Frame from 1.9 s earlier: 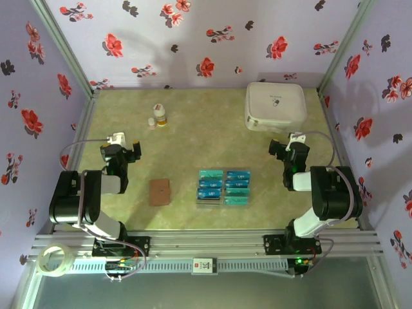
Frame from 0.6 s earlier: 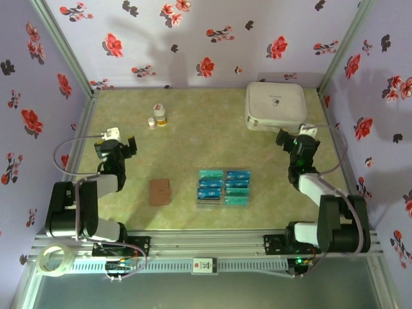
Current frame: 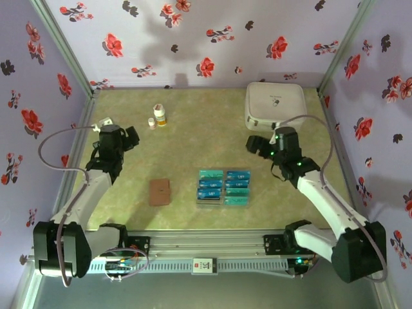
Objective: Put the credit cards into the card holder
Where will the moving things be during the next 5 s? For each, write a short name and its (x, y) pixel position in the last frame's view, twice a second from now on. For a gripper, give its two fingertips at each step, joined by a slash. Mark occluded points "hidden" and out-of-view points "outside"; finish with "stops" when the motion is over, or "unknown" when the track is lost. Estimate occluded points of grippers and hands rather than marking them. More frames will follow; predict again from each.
clear rack of blue and green cards: (223, 188) (223, 188) (223, 188) (223, 188) (223, 187) (222, 184) (219, 175) (216, 159) (213, 151) stops
robot's left gripper: (107, 140)/(129, 130) (128, 149)/(151, 141) (137, 147)/(160, 140) (138, 147)/(161, 139) (139, 147)/(161, 140) (139, 148)/(161, 140) (139, 148)/(161, 141) (139, 149)/(161, 141) (138, 149)/(161, 142) (138, 150)/(160, 143) (132, 166)/(152, 156)
robot's right gripper: (252, 140)/(269, 145) (229, 188)/(245, 185) (224, 220)/(238, 213) (212, 222)/(226, 214) (209, 218)/(224, 211) (208, 212)/(223, 206) (205, 203)/(219, 199) (205, 180)/(219, 178) (198, 170)/(212, 170) (189, 168)/(206, 167) (171, 186)/(184, 184)

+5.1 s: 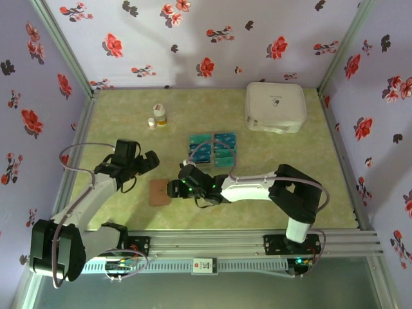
brown leather card holder: (160, 192) (160, 192) (160, 192) (158, 192) (166, 192) (174, 193) (175, 193) (175, 194) (174, 195) (179, 187) (187, 172)
robot's left gripper: (134, 170)/(153, 159) (138, 178)/(157, 167) (139, 180)/(157, 169) (139, 181)/(157, 171) (142, 176)/(160, 166) (150, 171)/(165, 158) (156, 179)/(172, 166) (163, 180)/(177, 168) (165, 181)/(180, 170) (158, 170)/(173, 158) (160, 165)/(173, 152)
robot's right gripper: (170, 189)/(182, 188) (164, 197)/(174, 197) (164, 199)/(170, 199) (167, 199)/(167, 199) (174, 187)/(174, 187) (181, 181)/(185, 181) (186, 195)/(194, 195) (181, 196)/(189, 197) (183, 197)/(183, 197) (187, 186)/(187, 186) (195, 169)/(195, 169)

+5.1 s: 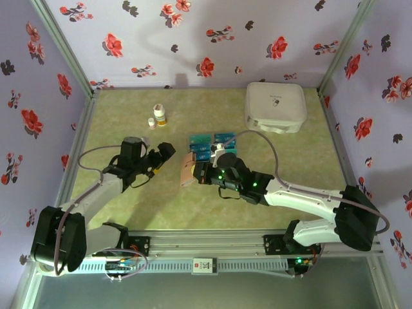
brown leather card holder: (189, 169) (176, 164) (178, 160) (179, 160) (180, 161) (180, 164) (180, 167) (180, 169) stops
robot's left gripper: (162, 164)/(174, 151) (169, 157)/(176, 142) (172, 149)/(174, 139) (172, 147)/(174, 141) (173, 148)/(174, 144) (173, 150)/(173, 149) (173, 152)/(173, 152) (173, 155)/(173, 155) stops
robot's right gripper: (194, 168)/(194, 168) (182, 162)/(182, 162) (186, 162)/(186, 163) (188, 164)/(189, 164) (189, 165)/(189, 165) (188, 168)/(188, 168) (187, 165)/(194, 167) (174, 163)/(191, 161) (181, 169)/(196, 165) (204, 172)/(216, 170) (195, 167)/(207, 167)

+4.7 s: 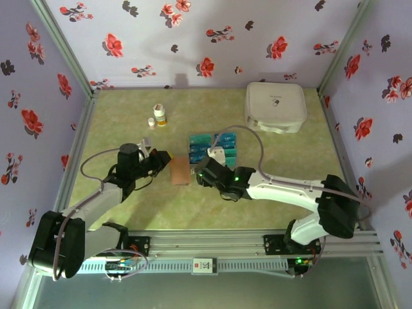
brown leather card holder: (180, 171) (180, 171) (180, 170) (180, 170) (180, 170) (180, 170) (180, 172) (173, 180) (185, 184) (191, 184) (194, 185)
robot's left gripper: (173, 156)/(173, 156) (173, 156)/(173, 156) (172, 155)/(172, 155) (172, 155)/(172, 155) (172, 155)/(172, 155) (172, 155)/(172, 155) (170, 160)/(173, 158) (168, 165)/(174, 159) (166, 174)/(173, 167) (167, 177)/(177, 172) (171, 176)/(183, 174)
robot's right gripper: (202, 171)/(216, 170) (194, 168)/(203, 168) (196, 171)/(204, 172) (193, 171)/(201, 172) (193, 170)/(201, 171) (195, 170)/(196, 170) (188, 166)/(188, 166) (177, 172)/(177, 172) (206, 179)/(206, 179) (219, 181)/(219, 181) (220, 181)/(220, 181)

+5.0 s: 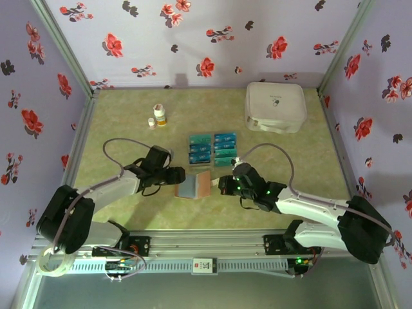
brown leather card holder: (194, 185) (198, 187) (198, 187) (199, 187) (200, 187) (200, 187) (200, 186) (202, 184) (205, 183) (205, 183) (202, 185)
robot's left gripper: (170, 177)/(183, 175) (172, 180)/(184, 180) (175, 182)/(184, 181) (176, 180)/(185, 179) (178, 178)/(187, 176) (181, 176)/(184, 175) (184, 174)/(184, 174) (189, 171)/(189, 171) (194, 170)/(194, 170) (198, 170)/(198, 170) (186, 174)/(186, 174)
robot's right gripper: (220, 181)/(220, 181) (228, 187)/(228, 187) (226, 183)/(234, 184) (215, 182)/(221, 182) (210, 186)/(212, 186) (211, 189)/(212, 189) (210, 189)/(211, 189) (209, 188)/(210, 188) (212, 187)/(212, 187) (209, 186)/(209, 186) (219, 180)/(219, 180)

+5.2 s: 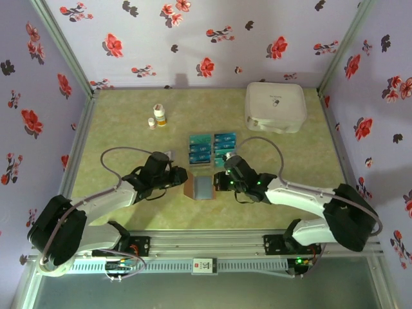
clear rack of blue and green cards: (213, 151) (213, 151) (213, 151) (213, 151) (213, 151) (213, 150) (213, 147) (214, 144) (215, 141) stops
robot's left gripper: (184, 175)/(187, 174) (171, 177)/(182, 176) (166, 183)/(177, 183) (166, 181)/(178, 181) (160, 163)/(179, 162) (155, 160)/(175, 159) (153, 159)/(173, 157) (154, 160)/(174, 158) (173, 165)/(191, 162) (183, 172)/(192, 172) (181, 177)/(188, 177)
robot's right gripper: (215, 179)/(215, 179) (207, 185)/(207, 185) (211, 189)/(211, 189) (209, 188)/(211, 188) (206, 174)/(208, 174) (202, 174)/(203, 174) (201, 165)/(202, 165) (201, 154)/(202, 155) (204, 166)/(214, 167) (212, 179)/(220, 180) (206, 179)/(213, 180)

